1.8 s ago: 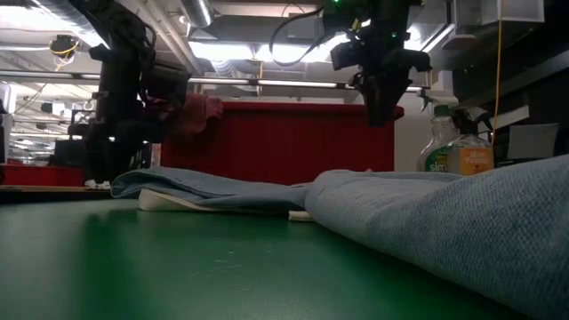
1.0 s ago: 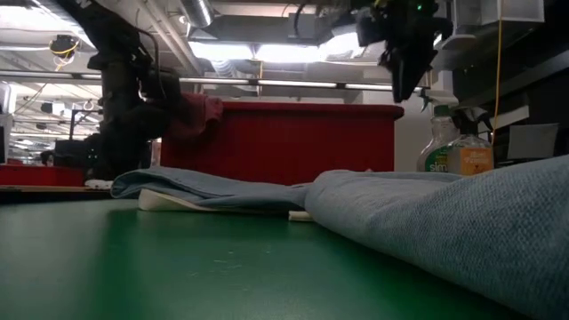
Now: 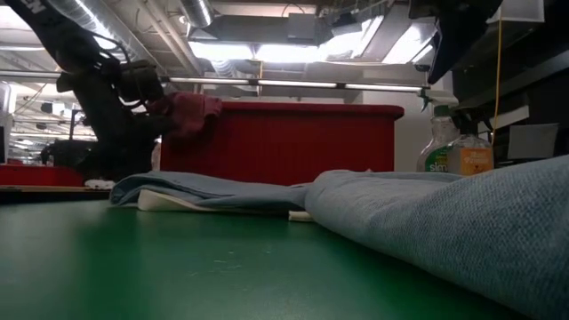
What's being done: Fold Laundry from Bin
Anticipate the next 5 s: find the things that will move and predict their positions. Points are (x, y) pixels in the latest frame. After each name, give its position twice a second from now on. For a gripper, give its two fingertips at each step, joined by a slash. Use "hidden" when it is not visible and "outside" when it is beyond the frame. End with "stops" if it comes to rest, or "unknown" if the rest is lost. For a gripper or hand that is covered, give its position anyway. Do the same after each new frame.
light blue jeans: (413, 209) (413, 209) (413, 209) (412, 205) (411, 199) (413, 193) (425, 191) (437, 193) (448, 196) (458, 198) (459, 200)
robot's left gripper: (140, 195)/(152, 189) (140, 205)/(152, 198) (153, 194)/(153, 194) (172, 136)/(172, 136) (196, 83)/(196, 83) (229, 36)/(229, 36) (297, 3)/(297, 3) (397, 6)/(397, 6) (508, 45)/(508, 45) (505, 84)/(511, 77) (481, 67)/(497, 55)
robot's right gripper: (432, 77)/(430, 82) (426, 75)/(424, 80) (426, 75)/(424, 80) (418, 74)/(417, 76) (411, 70)/(411, 72) (411, 70)/(410, 72) (412, 70)/(411, 72) (429, 47)/(428, 52) (438, 33)/(437, 40) (436, 35)/(435, 41) (477, 41)/(475, 54)

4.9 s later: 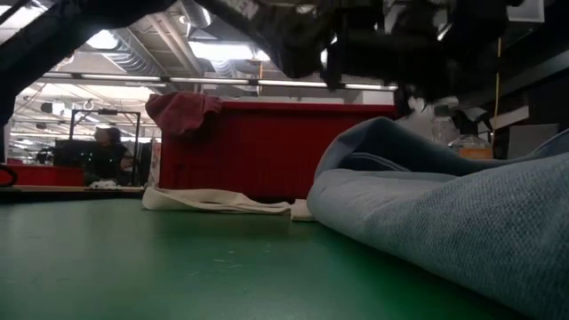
robot's left gripper: (493, 74)/(509, 61) (420, 75)/(429, 69) (381, 105)/(386, 102) (352, 166)/(355, 166) (361, 166)/(364, 166) (366, 164)/(369, 163) (369, 161)/(373, 161) (369, 161)/(373, 161) (380, 155)/(384, 154) (387, 149)/(393, 148) (419, 108)/(430, 103)
robot's right gripper: (461, 33)/(458, 46) (500, 74)/(500, 83) (491, 120)/(492, 123) (492, 145)/(494, 147) (497, 159)/(498, 163) (514, 171)/(516, 176) (528, 191)/(531, 197) (521, 187)/(522, 188) (469, 168)/(469, 168) (470, 169)/(471, 170) (491, 148)/(492, 150)

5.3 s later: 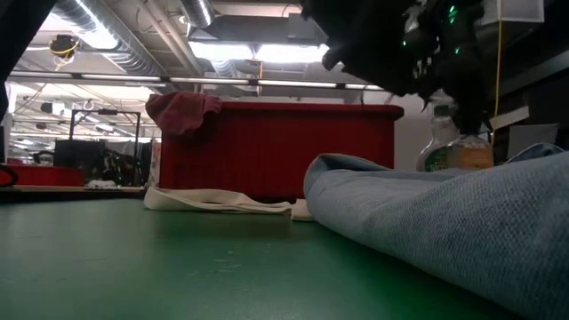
light blue jeans: (457, 211) (457, 212) (457, 214) (454, 214) (447, 213) (442, 213) (434, 213) stops
cream canvas tote bag: (295, 209) (295, 209) (295, 209) (296, 208) (287, 208) (270, 207) (250, 207) stops
robot's left gripper: (405, 93)/(413, 91) (376, 119)/(382, 118) (349, 184)/(355, 185) (345, 207)/(351, 208) (338, 209)/(343, 211) (311, 201)/(316, 203) (319, 175)/(324, 175) (332, 154)/(337, 153) (317, 160)/(322, 160) (306, 192)/(311, 193) (317, 158)/(322, 158)
robot's right gripper: (473, 129)/(476, 132) (449, 113)/(448, 115) (538, 189)/(531, 185) outside/(561, 219) (532, 218)/(525, 212) (472, 207)/(472, 204) (460, 180)/(458, 179) (409, 141)/(409, 138) (404, 155)/(410, 153) (419, 196)/(424, 191) (413, 167)/(417, 165)

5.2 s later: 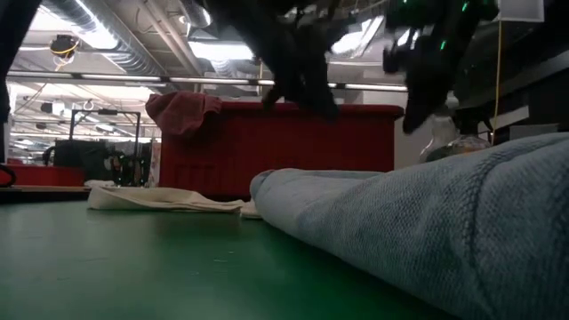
robot's left gripper: (335, 116)/(339, 114) (362, 45)/(366, 34) (352, 14)/outside (340, 68)/(356, 48) (290, 132)/(305, 126) (270, 170)/(286, 165) (272, 184)/(287, 178) (280, 203)/(296, 196) (291, 198)/(295, 196) stops
robot's right gripper: (404, 128)/(406, 132) (471, 56)/(456, 76) (509, 36)/(479, 64) (482, 74)/(452, 101) (429, 127)/(429, 138) (429, 141)/(431, 146) (428, 148)/(431, 150) (447, 169)/(447, 166) (447, 171)/(454, 168) (434, 190)/(445, 191) (439, 218)/(450, 216)

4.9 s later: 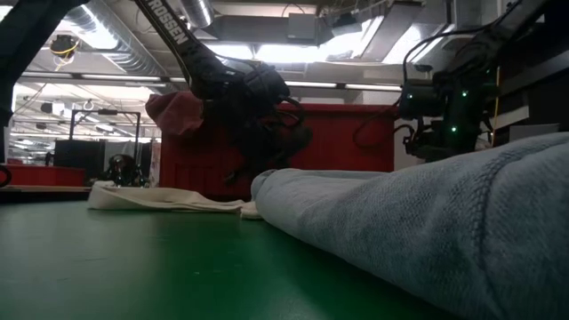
light blue jeans: (434, 212) (433, 212) (434, 212) (436, 212) (439, 208) (438, 198) (435, 186) (436, 169) (441, 156) stops
cream canvas tote bag: (246, 207) (244, 207) (242, 207) (246, 207) (253, 206) (253, 206) (249, 207) (240, 211) (231, 214) stops
robot's left gripper: (292, 198)/(295, 196) (292, 198)/(295, 196) (293, 197)/(295, 197) (299, 180)/(300, 179) (309, 170)/(310, 169) (320, 132)/(322, 131) (345, 95)/(346, 94) (357, 48)/(359, 46) outside outside outside
robot's right gripper: (436, 213)/(448, 212) (440, 220)/(451, 221) (442, 217)/(443, 218) (434, 194)/(437, 195) (423, 180)/(425, 180) (429, 151)/(431, 152) (455, 113)/(454, 115) (533, 100)/(527, 105) outside outside outside

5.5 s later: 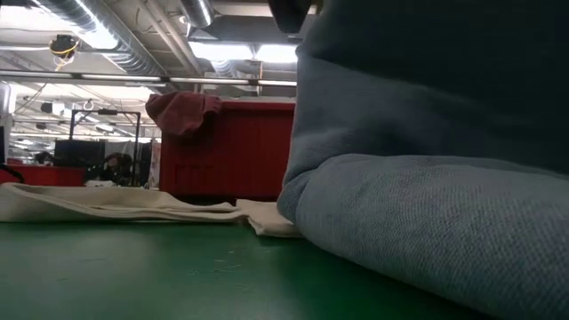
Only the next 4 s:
light blue jeans: (447, 157) (452, 161) (451, 186) (441, 185) (441, 170) (451, 166) (460, 161) (477, 171) (477, 183)
cream canvas tote bag: (231, 214) (231, 214) (241, 211) (253, 206) (254, 205) (250, 205) (245, 205) stops
robot's left gripper: outside outside outside (362, 163)/(362, 162) (406, 9)/(407, 6) outside outside outside (465, 52)/(488, 11)

